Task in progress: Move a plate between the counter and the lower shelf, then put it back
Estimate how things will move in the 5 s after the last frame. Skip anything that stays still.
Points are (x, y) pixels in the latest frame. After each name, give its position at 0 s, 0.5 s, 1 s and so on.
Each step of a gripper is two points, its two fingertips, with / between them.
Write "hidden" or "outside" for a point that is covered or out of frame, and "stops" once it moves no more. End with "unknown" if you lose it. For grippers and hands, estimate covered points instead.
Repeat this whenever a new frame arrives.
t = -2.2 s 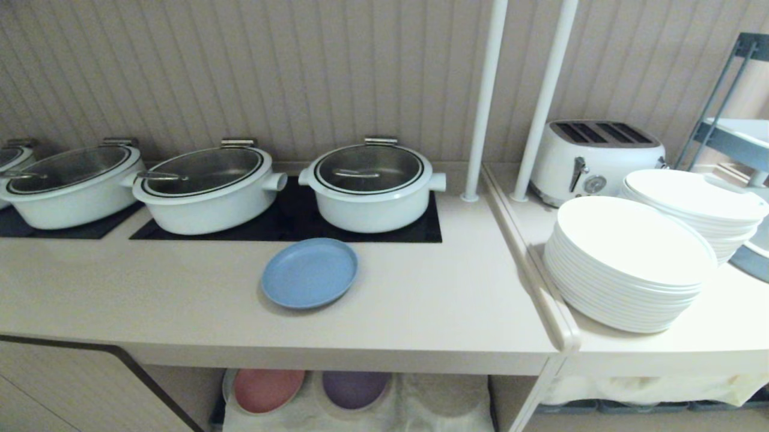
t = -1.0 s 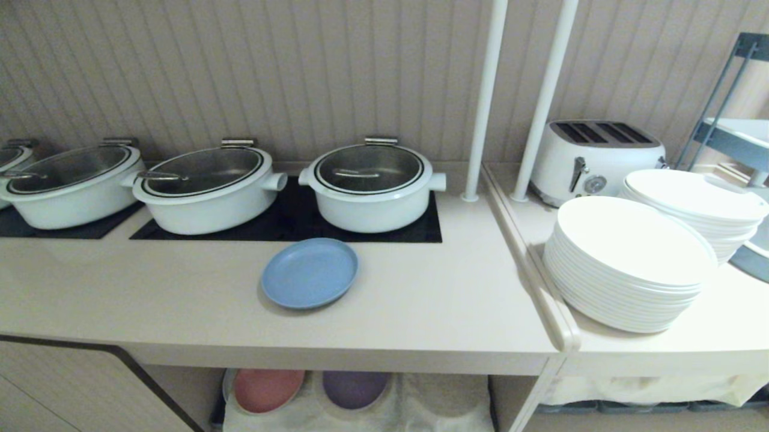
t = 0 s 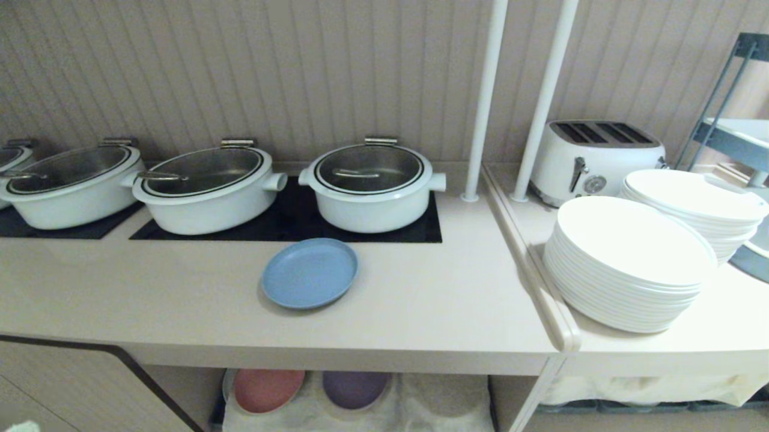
robot's left gripper: (31, 431)/(34, 431) (91, 363)/(94, 363) (171, 300)/(173, 299) (239, 272)/(241, 271) (250, 276)/(251, 276) (246, 270)/(276, 266) (246, 261)/(290, 253) (244, 273)/(291, 268) (247, 277)/(295, 273) (249, 279)/(298, 274) (256, 280)/(292, 276)

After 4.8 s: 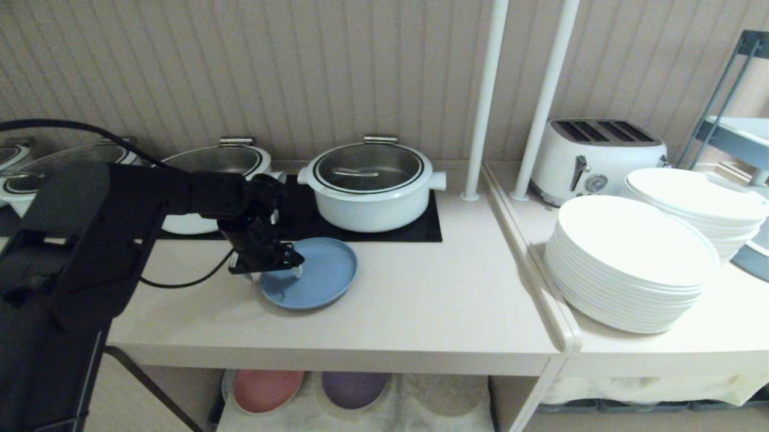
blue plate: (310, 274) (310, 273) (317, 270) (317, 272) (317, 275) (322, 284) (323, 278) (314, 286) (294, 309) (273, 334) (248, 373)
robot's left gripper: (249, 280)/(298, 275) (266, 280)/(281, 278) (271, 277)/(275, 277) (269, 275)/(273, 274) (267, 277)/(270, 276) (270, 284)/(273, 283) (269, 284)/(272, 282) (253, 294)/(256, 292) (226, 312)/(230, 310) (196, 340)/(200, 338) (159, 384)/(164, 382)

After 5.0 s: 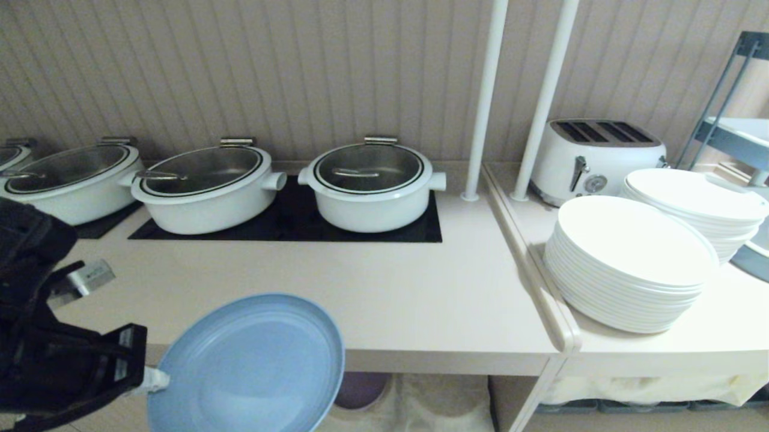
blue plate: (248, 373) (235, 400) (225, 421) (227, 431) (231, 431) stops
robot's left gripper: (159, 384)/(164, 382) (138, 418)/(143, 416) outside outside outside outside outside outside outside outside outside

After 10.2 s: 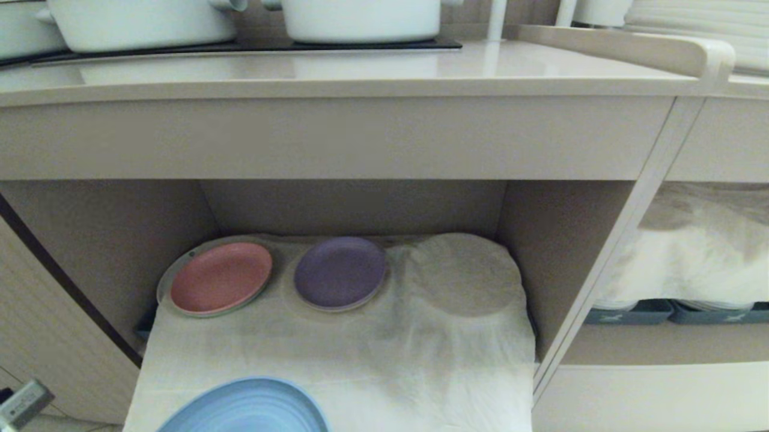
blue plate: (240, 431) (242, 431) (243, 431) (244, 431) (244, 431) (243, 431) (249, 430) (268, 417) (300, 381) (329, 351) (346, 324)
robot's left gripper: outside outside outside outside outside outside outside outside (224, 386)/(228, 384) (266, 355)/(269, 354) (290, 322)/(292, 320)

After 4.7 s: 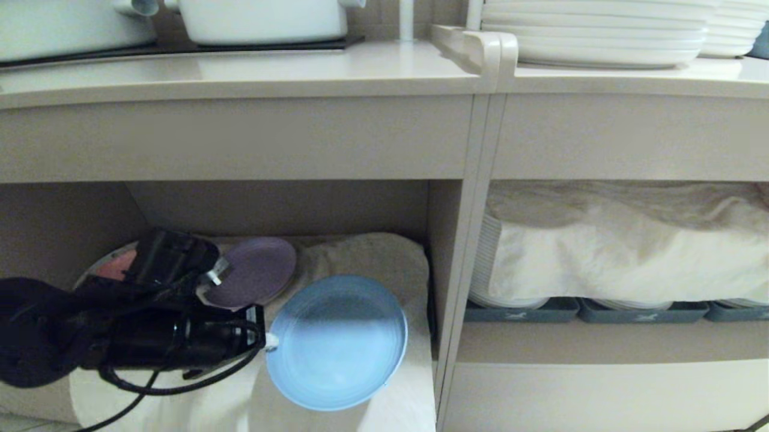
blue plate: (336, 342) (351, 315) (364, 297) (373, 285) (375, 281) (375, 279) (374, 270) (374, 270) (376, 272) stops
robot's left gripper: (273, 345)/(276, 343) (295, 319)/(298, 317) (310, 307)/(313, 306) (325, 295)/(327, 293) (326, 293)/(329, 291) (327, 291)/(329, 289) (328, 282)/(330, 280) (328, 284)/(330, 282) (327, 287)/(329, 285) stops

